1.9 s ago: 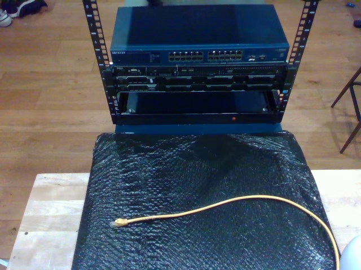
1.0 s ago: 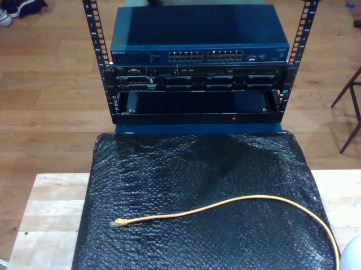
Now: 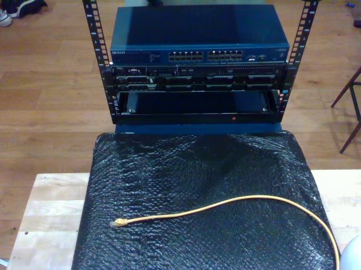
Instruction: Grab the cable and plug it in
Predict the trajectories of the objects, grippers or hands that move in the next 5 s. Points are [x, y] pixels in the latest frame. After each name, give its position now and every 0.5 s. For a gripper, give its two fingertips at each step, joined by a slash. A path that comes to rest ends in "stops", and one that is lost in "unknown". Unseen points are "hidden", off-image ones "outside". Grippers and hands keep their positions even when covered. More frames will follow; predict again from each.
robot's left gripper: outside outside outside outside outside outside outside outside [29, 262]/outside [31, 258]/outside [32, 256]/outside
robot's right gripper: outside outside outside outside outside outside outside outside outside outside [351, 194]/[341, 156]

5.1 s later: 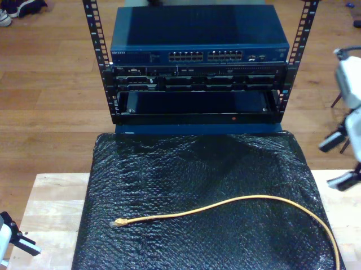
robot's right gripper: [338, 188]/[329, 150] [278, 185]/[270, 149] [226, 195]/[219, 160] [190, 211]/[181, 177] [150, 221]/[145, 187] [135, 231]/[133, 201] [134, 233]/[131, 209] [133, 227]/[131, 209] [133, 224]/[131, 211] [133, 218]/[132, 214] [132, 221]/[131, 212]

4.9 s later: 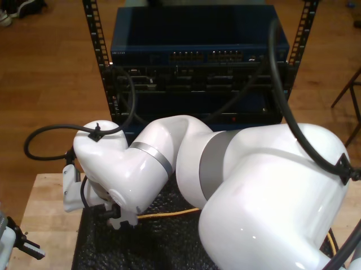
yellow ethernet cable: [234, 201] [233, 201] [233, 200] [232, 199] [257, 190] [270, 191] [280, 195] [287, 198] [284, 198] [281, 197] [279, 197]
robot's left gripper: [37, 258]/outside [37, 258]/outside [37, 258]/outside [37, 258]/outside [46, 256]/outside [106, 222]/[94, 259] [161, 187]/[154, 219] [197, 150]/[194, 182] [199, 138]/[196, 170] [202, 141]/[199, 170] [207, 141]/[204, 165]
robot's right gripper: [133, 222]/[132, 213] [128, 218]/[127, 209] [128, 218]/[127, 211] [129, 218]/[128, 214] [158, 189]/[157, 184] [197, 170]/[197, 165] [237, 161]/[237, 157] [238, 163]/[238, 158] [231, 163]/[231, 158] [228, 164]/[228, 159] [222, 156]/[222, 152]

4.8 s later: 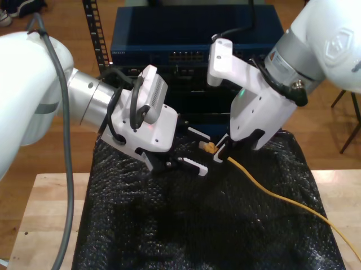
yellow ethernet cable: [279, 197] [279, 197] [279, 196] [279, 197] [278, 197] [278, 197] [278, 196] [282, 194] [282, 191] [280, 189] [281, 183]
robot's left gripper: [203, 143]/[200, 170] [203, 143]/[201, 161] [202, 147]/[201, 162] [202, 147]/[201, 160] [200, 143]/[200, 153] [200, 144]/[200, 153] [201, 150]/[201, 154] [197, 139]/[197, 143] [197, 134]/[196, 137] [194, 130]/[192, 132] [191, 120]/[188, 121]
robot's right gripper: [222, 157]/[222, 152] [222, 155]/[223, 151] [223, 156]/[223, 151] [222, 157]/[223, 152] [222, 157]/[222, 152] [221, 157]/[222, 152] [220, 158]/[220, 153] [232, 146]/[231, 110] [249, 133]/[242, 86] [259, 130]/[255, 73] [221, 132]/[213, 70]

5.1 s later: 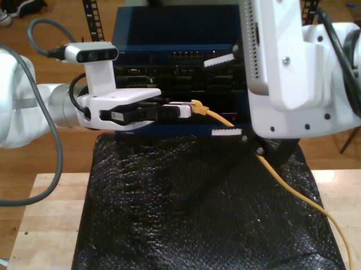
yellow ethernet cable: [281, 182] [276, 185] [275, 185] [274, 184] [275, 182] [281, 174] [282, 175] [285, 174] [288, 172] [293, 170] [298, 167]
robot's left gripper: [189, 114]/[186, 115] [185, 114]/[180, 114] [182, 114]/[178, 114] [182, 115]/[177, 115] [181, 115]/[176, 115] [180, 115]/[175, 115] [180, 115]/[175, 114] [180, 115]/[176, 114] [180, 115]/[175, 115] [187, 102]/[151, 100] [136, 79]/[117, 80]
robot's right gripper: [221, 129]/[214, 67] [210, 128]/[205, 68] [203, 123]/[200, 78] [197, 123]/[194, 90] [195, 123]/[192, 94] [194, 118]/[193, 97] [194, 116]/[193, 97] [193, 116]/[192, 99] [193, 112]/[192, 102] [192, 111]/[192, 103] [223, 106]/[223, 100]

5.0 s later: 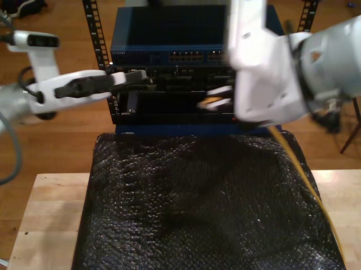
yellow ethernet cable: [298, 167] [318, 153] [330, 141] [330, 138] [330, 139] [330, 139] [330, 139] [328, 143] [321, 157] [316, 163] [315, 162]
robot's left gripper: [136, 79]/[117, 80] [81, 114]/[77, 128] [11, 162]/[2, 190] outside outside outside outside outside stops
robot's right gripper: [223, 106]/[223, 100] [273, 127]/[274, 122] [293, 137]/[293, 132] [296, 140]/[296, 135] [296, 141]/[296, 137] [295, 141]/[295, 137] [294, 135]/[294, 131] [289, 125]/[289, 121] [266, 117]/[266, 113] [259, 99]/[259, 93] [253, 86]/[253, 81]

